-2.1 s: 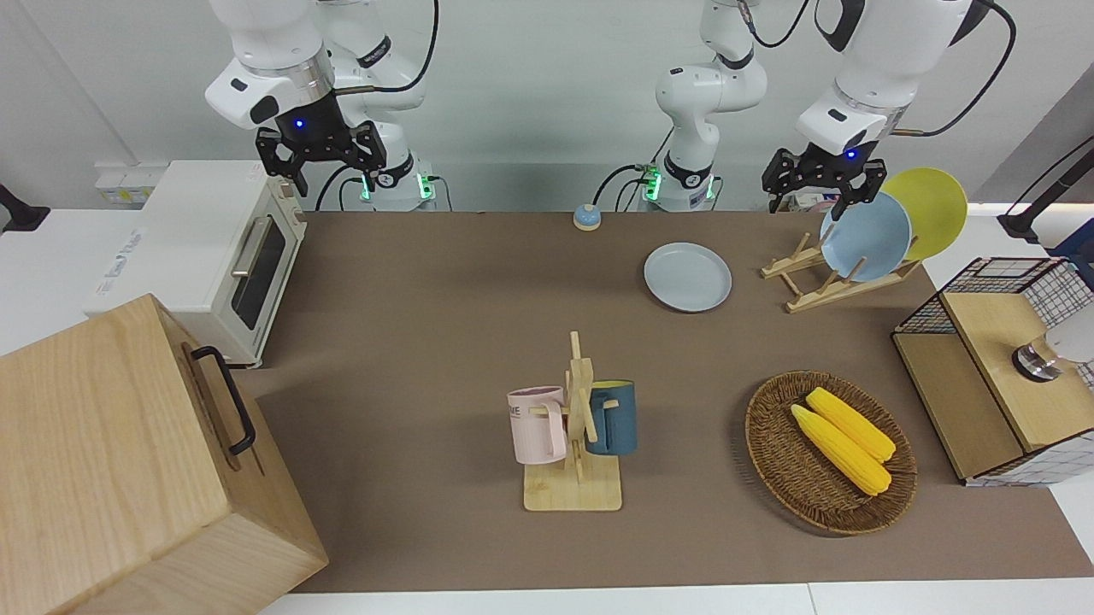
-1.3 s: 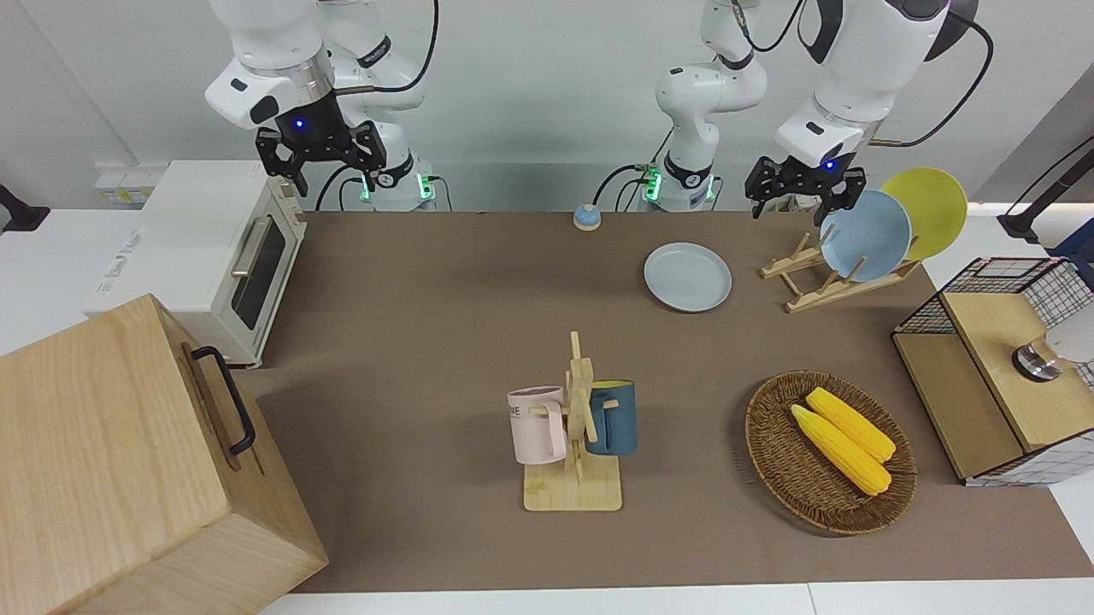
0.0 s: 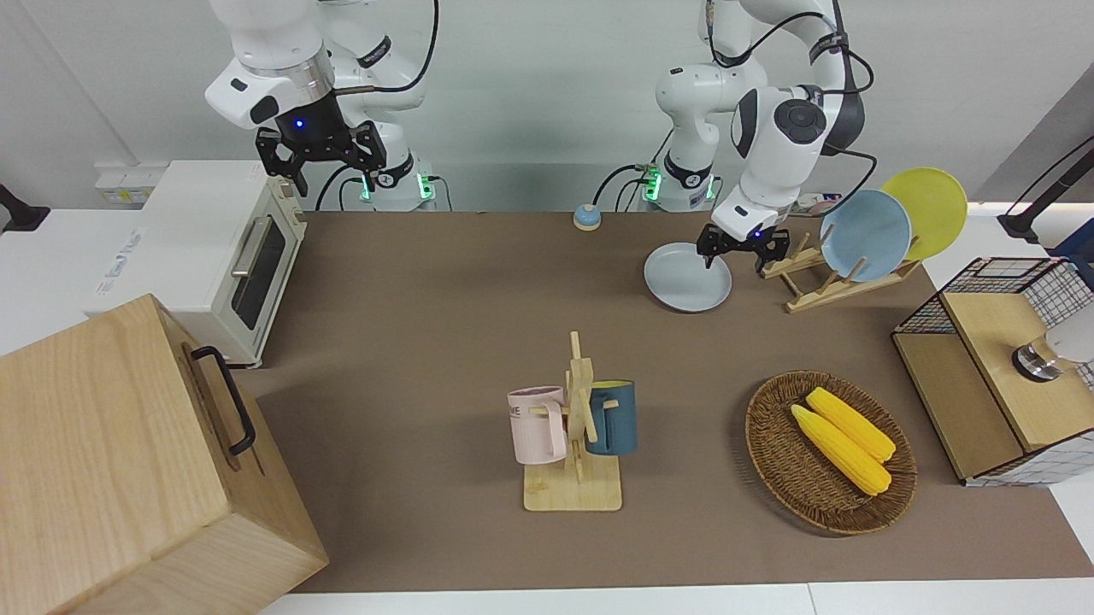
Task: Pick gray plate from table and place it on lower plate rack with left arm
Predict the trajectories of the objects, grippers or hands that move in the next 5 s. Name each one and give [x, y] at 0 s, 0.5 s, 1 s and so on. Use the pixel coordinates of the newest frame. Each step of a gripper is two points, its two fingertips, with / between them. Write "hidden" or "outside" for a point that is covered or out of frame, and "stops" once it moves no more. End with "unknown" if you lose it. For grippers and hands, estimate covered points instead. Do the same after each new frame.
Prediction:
gray plate: [687, 277] [687, 277] [687, 277] [687, 277] [683, 283] [681, 290] [683, 293] [686, 291] [695, 283] [710, 268] [738, 251]
robot's left gripper: [710, 265]/[756, 268] [710, 277]/[754, 282] [705, 290]/[747, 295] [701, 301]/[742, 306] [707, 305]/[734, 309] [715, 307]/[722, 308] [722, 303]/[726, 303] [726, 294]/[730, 295] [735, 283]/[739, 284] [751, 263]/[755, 264] [778, 242]/[783, 243]

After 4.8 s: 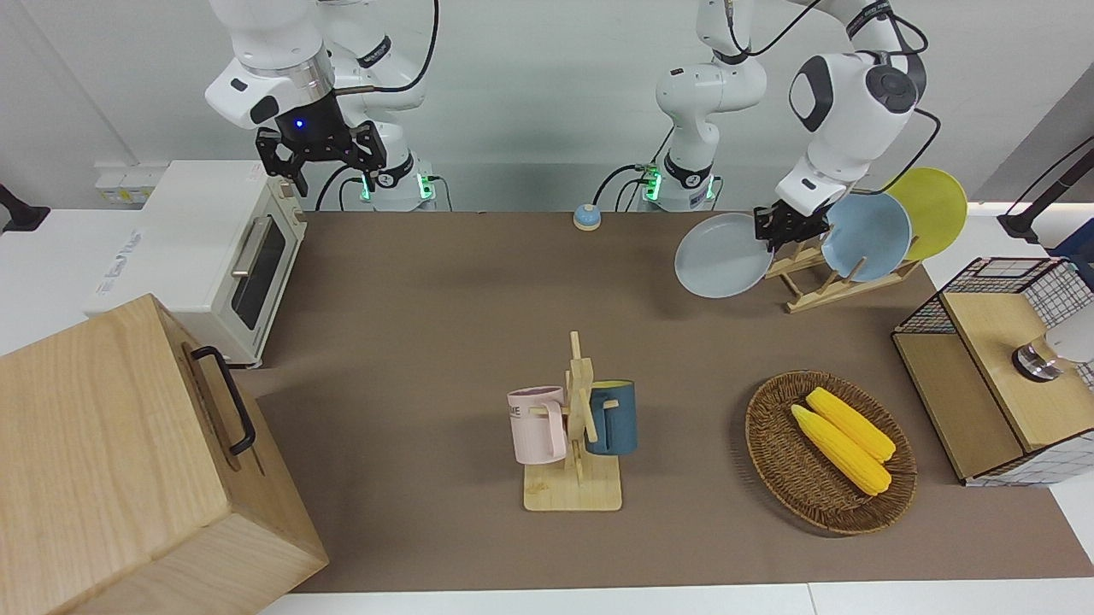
gray plate: [723, 255] [761, 247] [800, 245] [831, 240] [844, 231] [841, 231] [834, 236] [831, 238] [829, 239] [825, 243] [817, 255]
robot's left gripper: [768, 249]/[772, 250] [807, 235]/[812, 235] [850, 227]/[855, 226] [875, 218]/[880, 216] [889, 198]/[893, 196] [871, 197]/[875, 194] [864, 200]/[869, 197] [857, 203]/[861, 200] [854, 205]/[858, 202] [850, 209]/[854, 205] [840, 219]/[844, 217]

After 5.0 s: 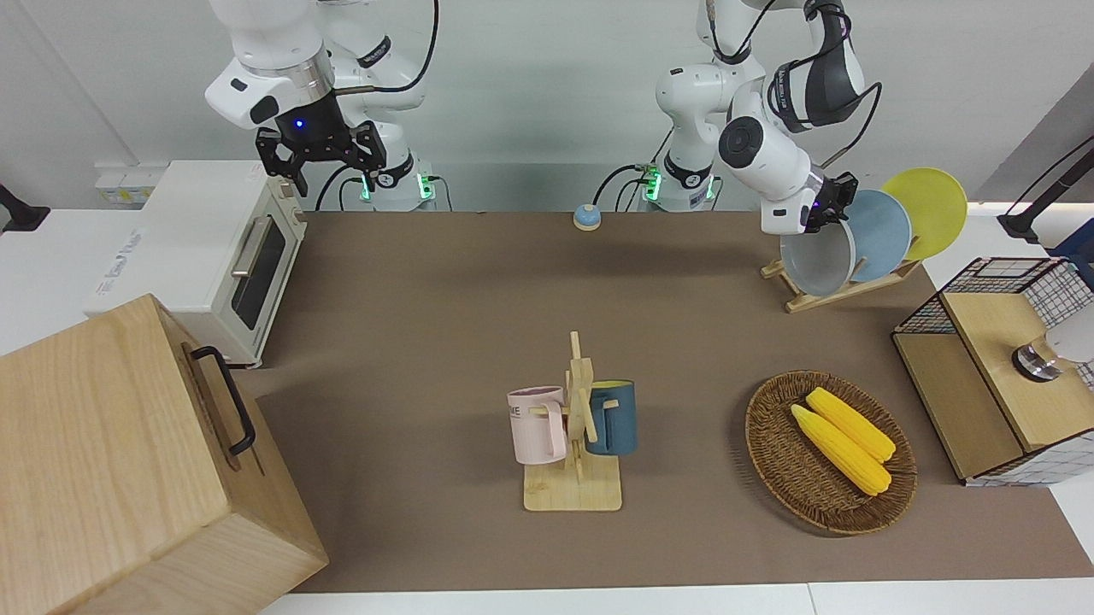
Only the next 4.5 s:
robot's left gripper: [840, 219]/[844, 217] [834, 225]/[838, 222] [819, 236]/[847, 214] [811, 242]/[851, 211] [782, 256]/[824, 226] [743, 253]/[792, 236] [731, 237]/[785, 233] [745, 222]/[800, 225] [749, 219]/[804, 222] [757, 217]/[811, 218]

